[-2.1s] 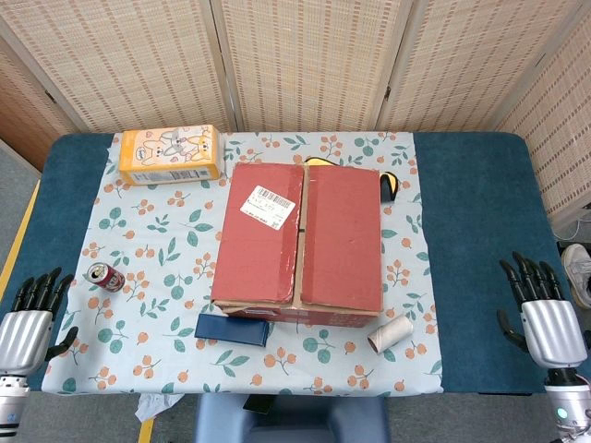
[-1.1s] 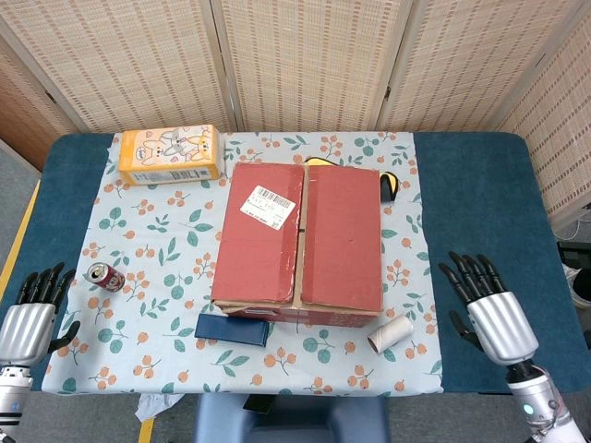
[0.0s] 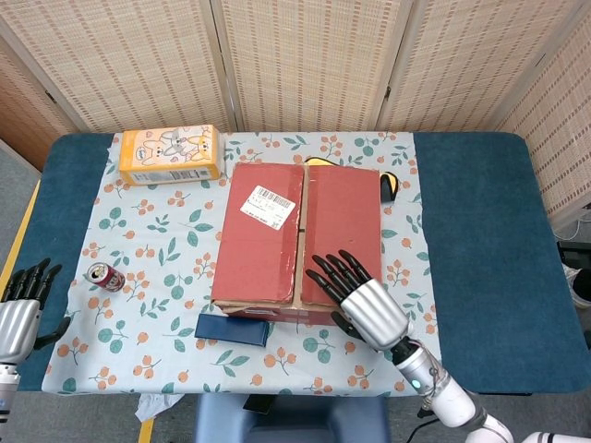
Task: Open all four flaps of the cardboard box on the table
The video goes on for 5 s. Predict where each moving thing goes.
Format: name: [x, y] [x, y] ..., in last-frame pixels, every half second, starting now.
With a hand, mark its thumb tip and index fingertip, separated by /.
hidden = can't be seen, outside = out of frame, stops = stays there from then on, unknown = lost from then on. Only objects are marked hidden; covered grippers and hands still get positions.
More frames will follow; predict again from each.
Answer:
red cardboard box: [298, 244] [298, 244] [298, 244] [298, 244] [298, 243] [316, 239] [311, 245] stops
left hand: [68, 317]/[60, 266] [68, 319]/[60, 267] [68, 318]/[59, 266] [63, 317]/[53, 264] [65, 317]/[55, 265] [64, 316]/[54, 264] [101, 321]/[105, 271] [166, 301]/[188, 265] [215, 292]/[239, 245] [244, 297]/[273, 247] [267, 304]/[297, 258]
right hand: [333, 313]/[307, 270] [318, 316]/[288, 276] [307, 305]/[277, 260] [295, 293]/[269, 252] [318, 283]/[295, 239] [418, 288]/[419, 239] [505, 323]/[526, 275] [522, 320]/[549, 271] [524, 318]/[549, 269] [516, 317]/[539, 266] [515, 323]/[536, 272]

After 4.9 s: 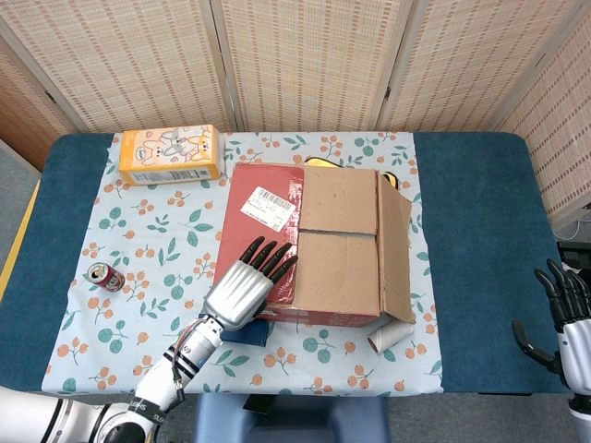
red cardboard box: [310, 245] [310, 245] [310, 245] [310, 243] [310, 242] [309, 242] [291, 238] [296, 243] stops
left hand: [266, 304]/[296, 258] [271, 305]/[299, 258] [270, 302]/[300, 255] [264, 291]/[292, 245] [245, 276]/[270, 227] [221, 271]/[243, 220] [173, 258]/[183, 203] [133, 282]/[142, 227] [103, 300]/[108, 246] [83, 304]/[80, 250] [66, 304]/[56, 249]
right hand: [514, 321]/[536, 270] [516, 330]/[536, 278] [532, 347]/[553, 296] [534, 348]/[554, 297] [522, 336]/[541, 284] [512, 325]/[529, 273] [513, 323]/[531, 271] [486, 304]/[496, 250] [428, 268]/[422, 215] [370, 245]/[357, 197] [342, 234]/[326, 189]

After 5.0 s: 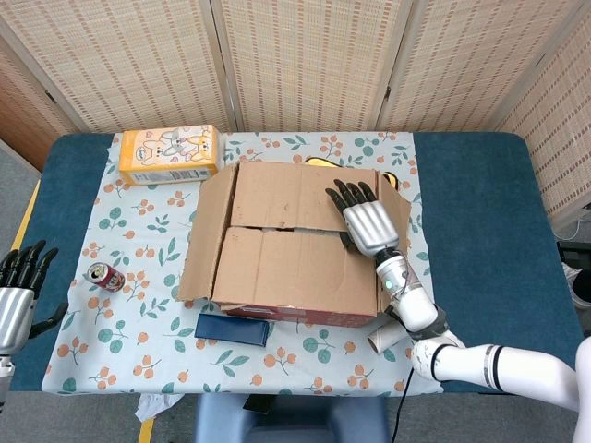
left hand: [66, 304]/[56, 249] [56, 301]/[42, 246] [47, 298]/[29, 243] [34, 290]/[10, 235] [29, 286]/[5, 232] [29, 285]/[5, 232] [29, 285]/[4, 232] [29, 285]/[5, 232] [30, 286]/[7, 232] [34, 286]/[13, 233] [42, 288]/[24, 234]
right hand: [342, 234]/[326, 189] [319, 216]/[319, 155] [347, 158]/[344, 103] [378, 123]/[386, 69] [359, 150]/[363, 100] [345, 203]/[341, 157] [344, 227]/[335, 183] [340, 238]/[329, 194] [339, 248]/[326, 204] [334, 253]/[319, 204] [324, 269]/[305, 209]

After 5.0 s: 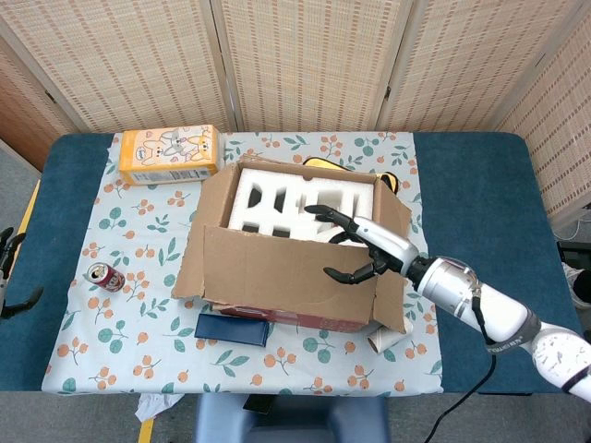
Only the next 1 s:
left hand: [42, 288]/[24, 234] [47, 290]/[33, 236] [49, 292]/[36, 237]
right hand: [324, 269]/[305, 209] [317, 340]/[289, 270] [339, 328]/[320, 257]

